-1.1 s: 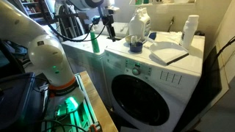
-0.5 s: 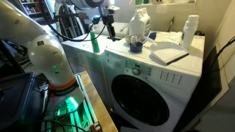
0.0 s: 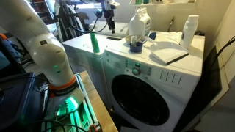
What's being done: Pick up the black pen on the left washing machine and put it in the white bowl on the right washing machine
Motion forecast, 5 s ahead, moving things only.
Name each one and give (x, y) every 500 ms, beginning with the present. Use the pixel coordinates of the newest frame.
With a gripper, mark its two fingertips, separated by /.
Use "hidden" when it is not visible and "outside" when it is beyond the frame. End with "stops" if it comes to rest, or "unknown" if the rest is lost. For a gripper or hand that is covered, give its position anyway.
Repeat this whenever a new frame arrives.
black pen: (106, 48) (106, 48) (106, 48) (106, 48) (106, 48) (106, 48) (106, 47) (107, 44) (111, 36) (120, 29) (119, 27)
gripper: (114, 33)/(111, 30) (117, 30)/(111, 29) (114, 31)/(108, 31) (108, 37)/(101, 36) (106, 43)/(100, 42) (109, 45)/(104, 45) (109, 47)/(106, 46) (108, 46)/(107, 46) (114, 32)/(113, 32) (124, 26)/(123, 26) (123, 25)/(123, 25)

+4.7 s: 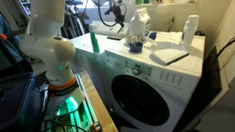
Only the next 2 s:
black pen: (120, 29) (119, 26) (129, 31) (130, 33) (132, 34)
gripper: (124, 26)/(123, 27) (124, 22)/(124, 23) (134, 29)/(134, 29) (134, 30)/(135, 30) (136, 34)/(137, 33)

